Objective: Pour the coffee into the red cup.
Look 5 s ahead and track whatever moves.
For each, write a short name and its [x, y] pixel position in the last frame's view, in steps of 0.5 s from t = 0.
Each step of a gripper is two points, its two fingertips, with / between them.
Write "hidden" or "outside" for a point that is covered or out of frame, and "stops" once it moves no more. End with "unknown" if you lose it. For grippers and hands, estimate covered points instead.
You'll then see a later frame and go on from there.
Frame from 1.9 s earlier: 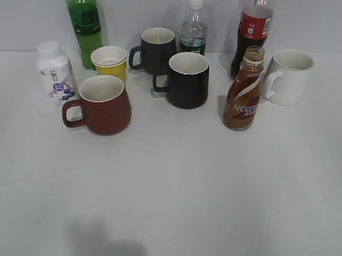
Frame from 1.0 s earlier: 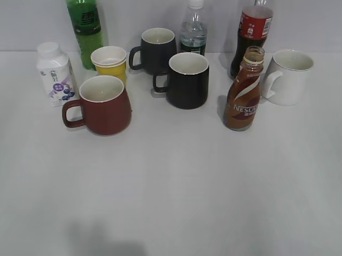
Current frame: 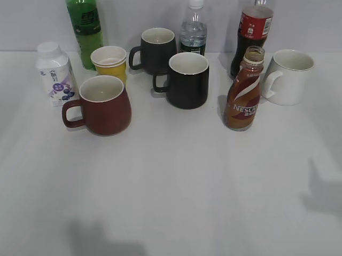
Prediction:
red mug: [102, 105] [102, 105] [102, 105] [102, 105] [102, 105] [103, 104] [107, 106] [110, 107] [115, 107] [134, 124] [146, 123]
brown Nescafe coffee bottle: [244, 91] [244, 91] [244, 91] [244, 91] [244, 91] [244, 91] [244, 91] [244, 91] [244, 91] [245, 90] [242, 68]
robot's left gripper: outside outside [45, 110]/[58, 113] [58, 113]/[71, 116] [59, 118]/[72, 120] [67, 110]/[80, 112] [75, 99]/[84, 101] [84, 106]/[88, 107] [92, 87]/[95, 89] [114, 97]/[117, 100] [119, 100]/[122, 102]
robot's right gripper: outside outside [329, 83]/outside [328, 82]/outside [328, 82]/outside [328, 82]/outside [325, 86]/outside [271, 115]/[300, 105] [236, 119]/[264, 109] [221, 113]/[247, 105] [222, 103]/[244, 97]

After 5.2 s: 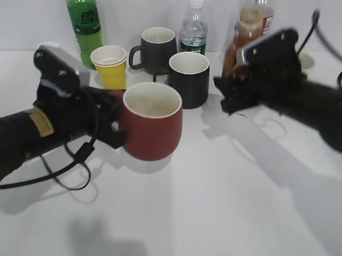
red mug: [150, 121] [165, 114] [176, 119] [181, 124] [180, 126] [181, 129] [179, 139] [179, 145] [180, 148] stops
brown Nescafe coffee bottle: [240, 58] [223, 38] [219, 44] [219, 52] [217, 56] [215, 59] [213, 63] [212, 65] [211, 64] [211, 63] [211, 60]
robot's left gripper: [127, 96]/[130, 98] [144, 86]/[147, 88] [161, 96]/[163, 98] [163, 94]/[166, 96] [163, 95]/[165, 97] [165, 95]/[167, 98] [163, 105]/[165, 108] [166, 110]/[168, 113] stops
robot's right gripper: [218, 80]/[241, 67] [204, 53]/[221, 28] [204, 61]/[214, 30] [208, 65]/[213, 34] [210, 65]/[211, 34] [211, 64]/[210, 34] [212, 64]/[209, 34] [212, 63]/[208, 34] [211, 59]/[206, 31] [211, 58]/[205, 29] [210, 56]/[204, 28]

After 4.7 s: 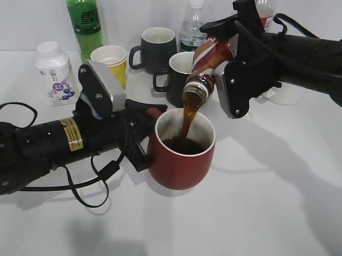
red mug: [180, 148] [180, 149] [180, 149] [179, 137] [171, 122] [146, 111] [121, 100] [108, 101] [108, 102] [110, 102] [112, 101]
brown Nescafe coffee bottle: [211, 63] [211, 59] [211, 55] [216, 53] [225, 50] [242, 49] [259, 47] [268, 46] [268, 47] [255, 72] [246, 89]
robot's left gripper: [166, 111]/[168, 114] [166, 112]/[168, 115] [166, 112]/[168, 115] [166, 111]/[169, 114] [152, 81]/[155, 83] [115, 67]/[119, 68] [76, 77]/[79, 78] [80, 89]/[83, 90] [78, 89]/[86, 91] [73, 90]/[89, 93] [66, 97]/[89, 99]
robot's right gripper: [211, 58]/[205, 29] [209, 53]/[203, 24] [211, 49]/[205, 20] [215, 62]/[212, 32] [206, 57]/[217, 26] [224, 27]/[250, 13] [240, 68]/[266, 63] [240, 70]/[267, 65] [240, 72]/[266, 67] [227, 100]/[250, 94] [220, 110]/[247, 103]

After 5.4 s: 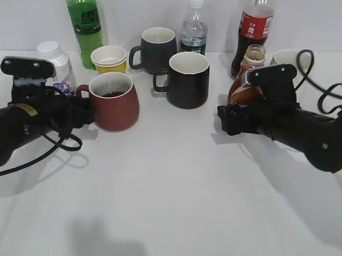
robot's left gripper: [66, 101]/[89, 103] [62, 120]/[86, 122] outside/[7, 163] outside outside outside outside outside stops
robot's right gripper: [221, 111]/[250, 104] [234, 120]/[265, 115] [290, 166]/[323, 154] outside outside outside outside outside outside stops

